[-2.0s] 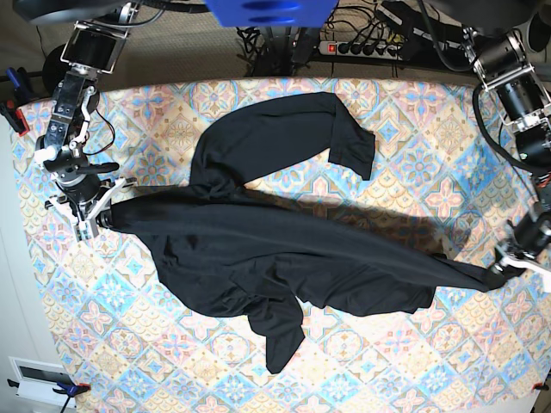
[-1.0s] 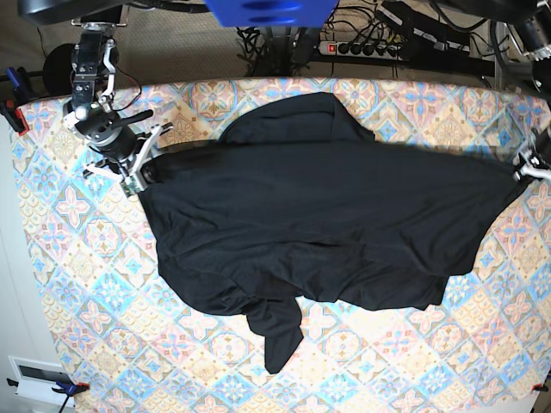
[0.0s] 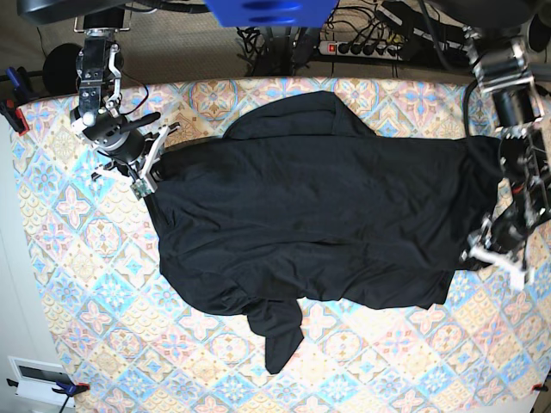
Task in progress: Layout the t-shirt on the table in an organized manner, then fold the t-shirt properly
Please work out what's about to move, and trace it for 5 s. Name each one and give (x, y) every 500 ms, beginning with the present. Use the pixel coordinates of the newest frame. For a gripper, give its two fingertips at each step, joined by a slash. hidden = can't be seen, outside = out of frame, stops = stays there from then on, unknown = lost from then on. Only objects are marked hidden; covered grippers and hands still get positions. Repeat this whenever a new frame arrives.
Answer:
black long-sleeved t-shirt: (312, 213) (312, 213) (312, 213) (312, 213) (312, 213) (311, 213) (301, 222) stops
robot's left gripper: (482, 259)/(468, 265) (437, 289)/(422, 295) (428, 286)/(426, 286) (441, 288)/(419, 297) (457, 281)/(434, 288) (418, 279)/(414, 279) (433, 350)/(432, 351) (457, 348)/(440, 351) (481, 251)/(466, 257) (494, 203)/(485, 215) (467, 213)/(457, 224)
robot's right gripper: (156, 173)/(155, 174) (156, 175)/(155, 175) (157, 175)/(155, 175) (156, 175)/(155, 176) (157, 177)/(156, 177) (158, 180)/(156, 180) (158, 180)/(156, 181) (160, 179)/(159, 180) (165, 179)/(164, 179) (171, 177)/(170, 178) (171, 177)/(170, 178)

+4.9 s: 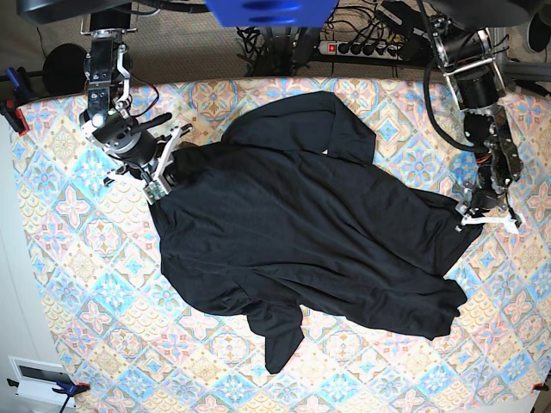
black long-sleeved t-shirt: (299, 225) (297, 225) (305, 219) (308, 220) (311, 219) (317, 215) (323, 212) (327, 210) (326, 212) (322, 216) (317, 220)
robot's left gripper: (473, 212)/(463, 224) (441, 214)/(441, 214) (480, 173)/(479, 173) (476, 146)/(476, 146) (478, 148)/(478, 148) (486, 156)/(485, 156) (500, 157)/(500, 157) (505, 140)/(505, 140) (504, 140)/(504, 141) (503, 141)/(503, 141) (488, 140)/(487, 141)
robot's right gripper: (171, 177)/(170, 178) (170, 178)/(169, 178) (135, 181)/(134, 181) (121, 200)/(120, 200) (132, 214)/(129, 215) (149, 218)/(136, 222) (151, 245)/(138, 248) (185, 236)/(165, 245) (193, 221)/(174, 230) (193, 220)/(186, 223) (147, 268)/(145, 269)

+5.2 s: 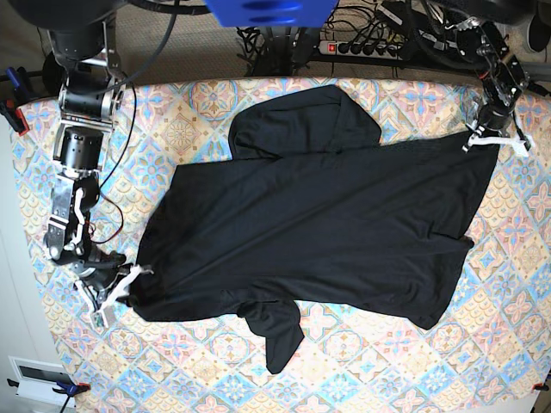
black long-sleeved t-shirt: (315, 222) (305, 229) stops
robot's left gripper: (480, 150)/(480, 150) (457, 187)/(456, 187) (452, 169)/(447, 172) (381, 139)/(365, 142) (330, 137)/(314, 134) (412, 151)/(411, 151) (414, 148)/(413, 148) (369, 132)/(356, 133) (370, 133)/(347, 134) (359, 145)/(353, 144) (387, 136)/(386, 136)
robot's right gripper: (140, 294)/(138, 294) (114, 313)/(110, 313) (110, 299)/(96, 301) (139, 239)/(125, 242) (144, 229)/(129, 232) (158, 217)/(143, 220) (151, 246)/(137, 248) (153, 236)/(139, 237) stops

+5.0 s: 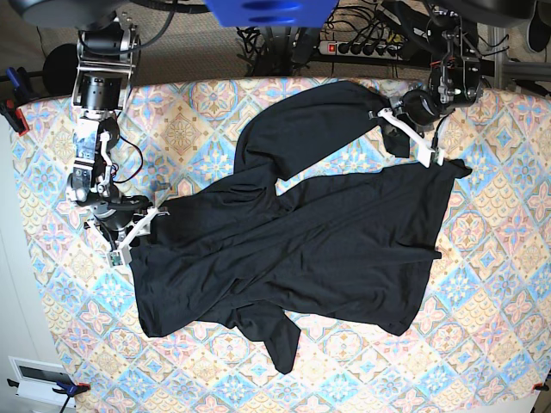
robot's left gripper: (387, 133)/(387, 134) (427, 148)/(427, 148) (418, 130)/(400, 134) (397, 136)/(379, 137) (410, 146)/(409, 146) (426, 155)/(425, 155) (434, 162)/(434, 162) (451, 169)/(450, 169) stops
robot's right gripper: (153, 235)/(139, 237) (156, 229)/(138, 230) (159, 223)/(137, 225) (158, 223)/(136, 225) (158, 223)/(136, 225) (155, 239)/(138, 239) (146, 237)/(146, 237) (135, 244)/(135, 244) (146, 229)/(133, 228) (156, 242)/(141, 238) (170, 244)/(163, 241)

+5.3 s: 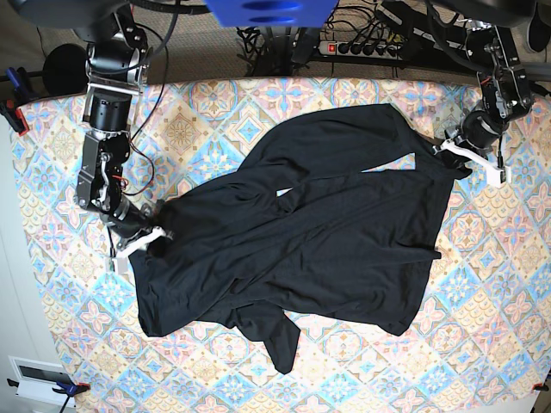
black long-sleeved t-shirt: (307, 235) (308, 234) (307, 234) (307, 234) (307, 234) (292, 229) (277, 224) (265, 222) (264, 221) (262, 232) (261, 233)
robot's left gripper: (447, 167)/(447, 167) (447, 167)/(446, 167) (447, 166)/(446, 167) (447, 166)/(446, 167) (447, 165)/(446, 165) (440, 164)/(439, 164) (435, 143)/(434, 144) (440, 127)/(440, 127) (439, 193)/(438, 193) (455, 249)/(454, 249) (430, 191)/(429, 191)
robot's right gripper: (162, 250)/(161, 250) (159, 242)/(155, 241) (147, 234)/(137, 230) (154, 245)/(140, 238) (152, 248)/(146, 245) (135, 235)/(135, 235) (88, 196)/(88, 196) (78, 177)/(78, 177) (79, 178)/(79, 178) (79, 178)/(79, 178) (81, 169)/(81, 169)

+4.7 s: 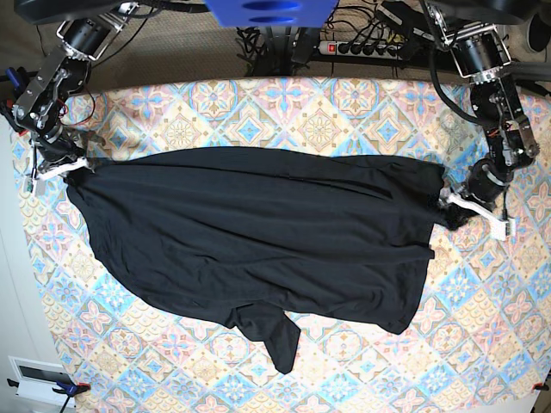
robot's left gripper: (452, 228)/(451, 229) (430, 187)/(427, 187) (439, 164)/(421, 164) stops
robot's right gripper: (80, 178)/(79, 178) (81, 170)/(80, 169) (84, 171)/(81, 170) (114, 199)/(99, 197) (184, 161)/(166, 171) (219, 147)/(203, 161) (215, 159)/(213, 161) (212, 175)/(211, 176) (212, 175)/(211, 176) (203, 187)/(202, 188) (198, 198)/(195, 200)

